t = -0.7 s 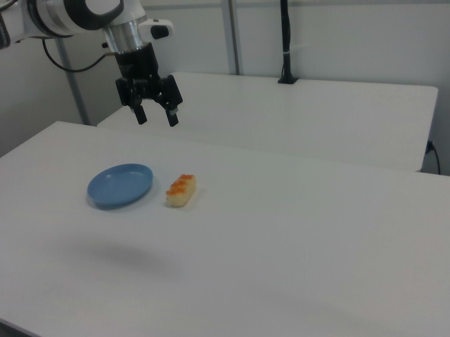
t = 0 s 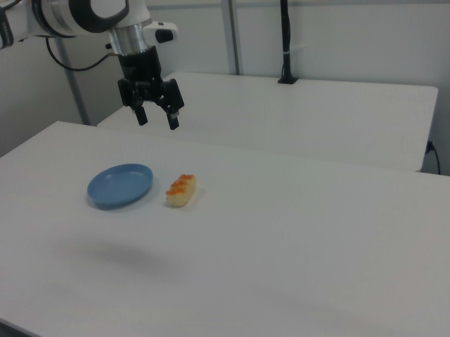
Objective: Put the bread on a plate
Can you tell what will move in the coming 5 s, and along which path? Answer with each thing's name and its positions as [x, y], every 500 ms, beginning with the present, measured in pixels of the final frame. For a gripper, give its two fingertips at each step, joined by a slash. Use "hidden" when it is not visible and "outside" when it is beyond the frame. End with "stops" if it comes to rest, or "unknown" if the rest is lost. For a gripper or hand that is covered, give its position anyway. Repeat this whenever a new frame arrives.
golden bread roll: [181, 190] [181, 190] [181, 190] [181, 190] [181, 190] [181, 190] [180, 187] [171, 182] [135, 169] [129, 177] [124, 183]
gripper: [175, 128]/[147, 124] [177, 127]/[148, 123] [186, 128]/[158, 124] [191, 153]/[164, 151] [188, 174]/[163, 171] [190, 188]/[166, 184] [192, 195]/[173, 191] [186, 184]/[172, 181] [144, 172]/[130, 170] [133, 185]/[120, 182] [140, 171]/[120, 168]

